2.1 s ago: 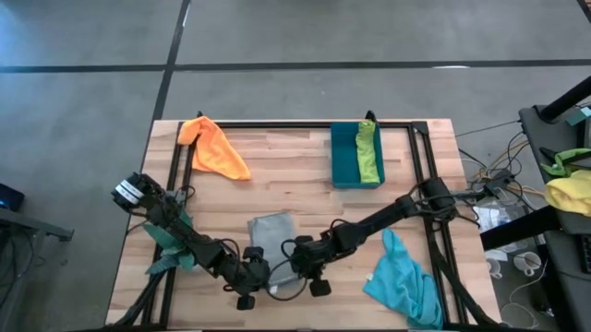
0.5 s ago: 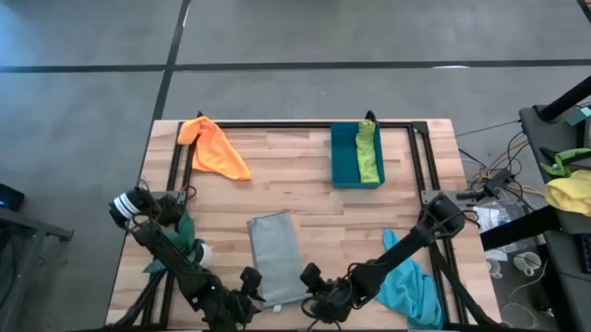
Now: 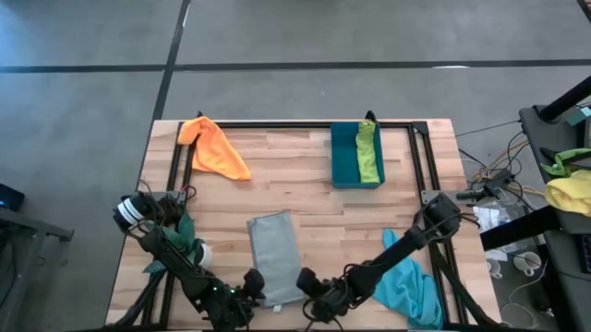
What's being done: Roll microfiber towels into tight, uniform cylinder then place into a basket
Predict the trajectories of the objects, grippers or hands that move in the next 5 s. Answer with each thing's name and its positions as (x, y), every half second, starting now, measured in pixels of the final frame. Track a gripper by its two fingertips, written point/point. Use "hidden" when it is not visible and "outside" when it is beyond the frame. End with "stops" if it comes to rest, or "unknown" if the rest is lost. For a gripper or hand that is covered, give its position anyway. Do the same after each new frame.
robot's left gripper: (265, 297)/(261, 304) (264, 301)/(258, 305) (266, 308)/(266, 308) (268, 314)/(268, 314) (265, 304)/(265, 304) (266, 301)/(266, 301) (266, 300)/(266, 300) (270, 295)/(270, 295) (270, 294)/(269, 298) (269, 292)/(267, 299) (265, 296)/(263, 303)
robot's right gripper: (310, 295)/(305, 292) (308, 295)/(300, 290) (305, 300)/(300, 298) (305, 306)/(305, 306) (309, 299)/(309, 299) (310, 299)/(309, 296) (317, 311)/(313, 302) (307, 314)/(304, 308) (297, 300)/(296, 295) (317, 319)/(314, 315) (300, 304)/(298, 299)

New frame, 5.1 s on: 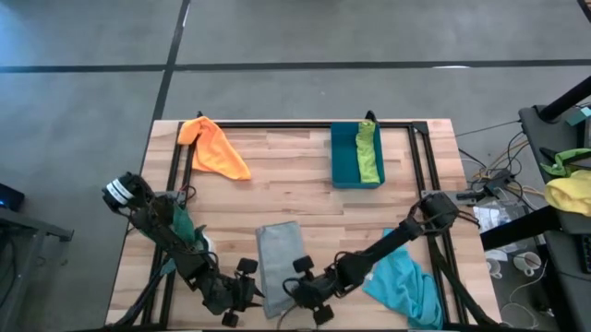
robot's left gripper: (265, 297)/(263, 304) (268, 299)/(265, 306) (270, 293)/(268, 301) (276, 285)/(275, 291) stops
robot's right gripper: (297, 296)/(295, 292) (298, 274)/(296, 270) (322, 314)/(320, 310) (304, 308)/(302, 303) (291, 276)/(290, 272) (321, 295)/(319, 291) (306, 316)/(305, 313) (292, 298)/(293, 295) (293, 278)/(294, 275) (296, 289)/(295, 286) (312, 313)/(303, 302)

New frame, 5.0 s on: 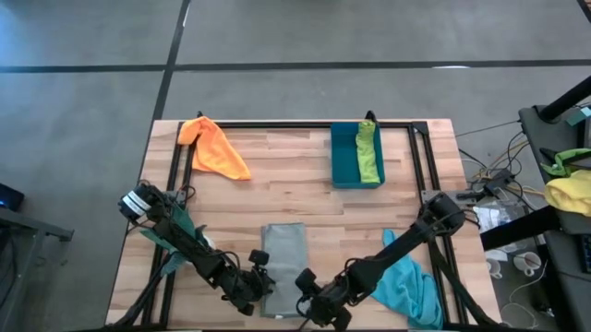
robot's left gripper: (274, 283)/(273, 289) (274, 283)/(273, 289) (274, 283)/(272, 289) (274, 282)/(272, 289) (272, 280)/(271, 287) (272, 281)/(270, 287) (268, 301)/(266, 308) (267, 311)/(264, 317) (267, 308)/(264, 314) (266, 309)/(265, 312) (264, 309)/(264, 309)
robot's right gripper: (312, 313)/(303, 302) (306, 315)/(297, 307) (304, 303)/(296, 296) (298, 306)/(293, 301) (303, 310)/(303, 310) (303, 316)/(298, 310) (307, 307)/(303, 299) stops

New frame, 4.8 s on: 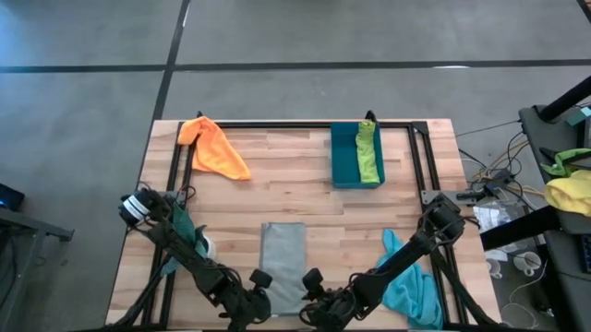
gray microfiber towel: (283, 269) (282, 271) (279, 274) (275, 274) (275, 275) (276, 275) (275, 272) (273, 266) (276, 248) (285, 220) (285, 220)
robot's left gripper: (267, 312)/(267, 312) (260, 314)/(260, 314) (249, 312)/(249, 312) (242, 305)/(242, 305) (243, 313)/(243, 315) (256, 291)/(255, 300) (257, 280)/(257, 287) (264, 265)/(265, 273) (267, 229)/(267, 235) (266, 202)/(267, 209) (264, 256)/(264, 264)
robot's right gripper: (306, 306)/(302, 299) (306, 306)/(303, 300) (298, 292)/(295, 286) (294, 282)/(292, 276) (294, 279)/(293, 273) (289, 281)/(288, 273) (288, 294)/(287, 287) (289, 282)/(288, 275) (287, 259)/(287, 252) (304, 226)/(303, 219) (313, 265)/(311, 258)

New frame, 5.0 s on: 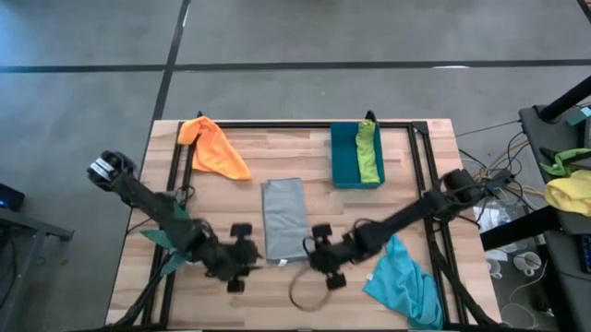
gray microfiber towel: (285, 220) (285, 220) (285, 220) (285, 220) (286, 225) (284, 234) stops
robot's left gripper: (264, 256)/(264, 264) (268, 271)/(265, 284) (270, 251)/(268, 266) (273, 255)/(272, 257) (272, 259)/(272, 259) (272, 268)/(272, 268) (273, 256)/(273, 256) (274, 254)/(274, 254) (275, 250)/(275, 254) (274, 258)/(274, 266) (274, 262)/(273, 269)
robot's right gripper: (313, 265)/(311, 258) (313, 281)/(308, 267) (305, 265)/(301, 253) (302, 258)/(299, 251) (302, 259)/(302, 259) (308, 271)/(308, 271) (308, 260)/(307, 255) (306, 262)/(306, 258) (306, 254)/(306, 254) (305, 254)/(305, 254) (302, 250)/(302, 250)

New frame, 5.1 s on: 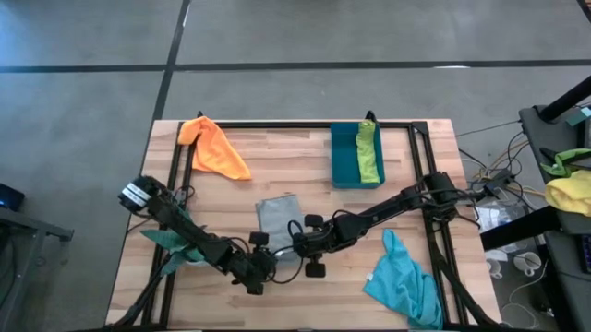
gray microfiber towel: (282, 231) (282, 232) (282, 232) (283, 232) (282, 231) (282, 230) (281, 229) (279, 235) (280, 245) (282, 250) (284, 253)
robot's left gripper: (274, 262)/(273, 269) (273, 260)/(272, 269) (275, 267)/(272, 283) (272, 259)/(270, 272) (272, 254)/(271, 263) (269, 252)/(269, 261) (267, 252)/(267, 259) (268, 267)/(268, 268) (264, 272)/(264, 272) (269, 282)/(269, 282) (273, 281)/(273, 281)
robot's right gripper: (302, 250)/(302, 250) (303, 248)/(303, 248) (312, 275)/(310, 271) (310, 268)/(305, 258) (308, 260)/(305, 252) (306, 262)/(302, 255) (302, 256)/(298, 249) (303, 262)/(303, 262) (303, 281)/(303, 281) (307, 281)/(307, 281) (310, 280)/(309, 280)

